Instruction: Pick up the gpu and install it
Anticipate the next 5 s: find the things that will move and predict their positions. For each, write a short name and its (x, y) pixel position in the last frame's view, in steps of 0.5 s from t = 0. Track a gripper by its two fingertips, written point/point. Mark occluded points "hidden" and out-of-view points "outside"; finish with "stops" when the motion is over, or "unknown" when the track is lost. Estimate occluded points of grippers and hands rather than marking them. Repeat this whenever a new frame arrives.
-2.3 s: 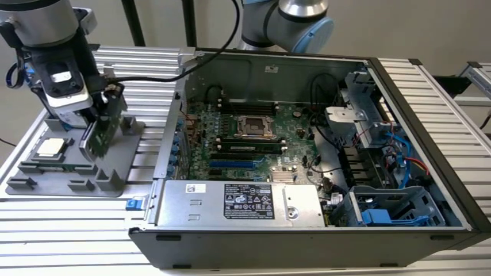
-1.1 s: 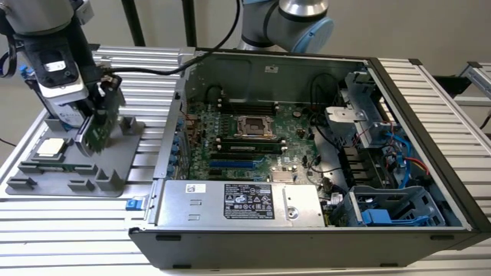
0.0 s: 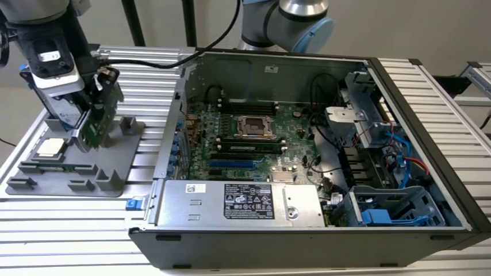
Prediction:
green graphics card: (97, 121) (95, 119) (94, 117) (93, 115) (92, 112) (90, 109) (89, 106) (87, 103) (86, 101) (85, 98) (84, 94)
gripper: (93, 117)/(93, 117) (92, 114)/(92, 114) (90, 112)/(90, 112) (89, 109)/(89, 109) (88, 107)/(88, 107) (87, 104)/(87, 104) (85, 102)/(85, 102) (84, 99)/(84, 99) (82, 96)/(82, 96) (81, 93)/(81, 93) (80, 91)/(80, 91)

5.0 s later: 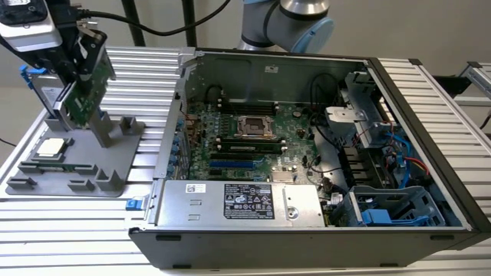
green graphics card: (84, 94) (83, 91) (82, 88) (81, 85) (79, 82) (77, 79) (76, 76) (74, 73) (72, 69) (70, 66) (69, 63)
gripper: (80, 91)/(80, 91) (78, 88)/(78, 88) (77, 85)/(77, 85) (75, 82)/(75, 82) (74, 80)/(74, 80) (73, 77)/(73, 77) (71, 74)/(71, 74) (69, 71)/(69, 71) (68, 68)/(68, 68) (66, 64)/(66, 64) (64, 61)/(64, 61)

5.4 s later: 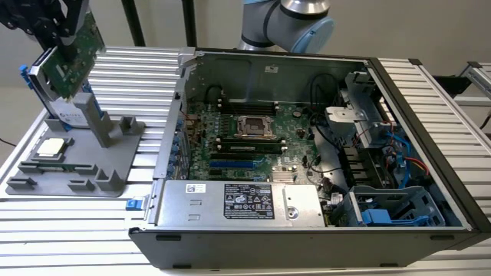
green graphics card: (68, 60) (67, 58) (65, 57) (64, 54) (63, 52) (65, 52) (68, 52) (72, 52) (77, 52) (81, 53) (85, 53)
gripper: (63, 58)/(63, 58) (62, 56)/(62, 56) (61, 55)/(61, 55) (60, 52)/(60, 52) (59, 50)/(59, 50) (59, 49)/(59, 49) (63, 50)/(63, 50) (68, 50)/(68, 50) (73, 50)/(73, 50) (78, 50)/(78, 50) (82, 50)/(82, 50)

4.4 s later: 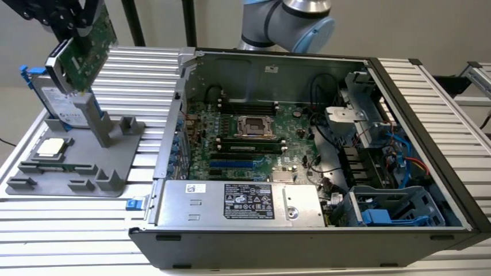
green graphics card: (81, 53) (84, 53) (87, 53) (90, 54) (94, 54) (99, 55) (103, 56) (107, 56) (112, 57) (116, 58) (121, 58)
gripper: (77, 50)/(77, 50) (81, 50)/(81, 50) (84, 51)/(84, 51) (87, 51)/(87, 51) (91, 51)/(91, 51) (95, 51)/(95, 51) (100, 51)/(100, 51) (105, 51)/(105, 51) (109, 51)/(109, 51) (114, 52)/(114, 52) (119, 52)/(119, 52)

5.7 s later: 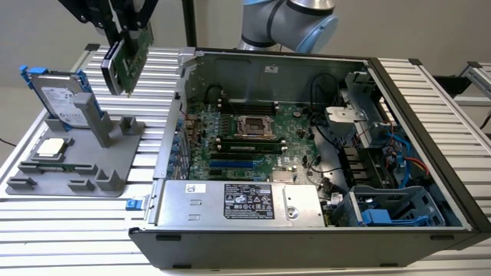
green graphics card: (127, 59) (132, 60) (136, 61) (140, 61) (144, 62) (147, 62) (148, 62) stops
gripper: (125, 52)/(125, 52) (130, 52)/(130, 52) (135, 52)/(135, 52) (139, 53)/(139, 53) (143, 53)/(143, 53) (147, 53)/(147, 53) stops

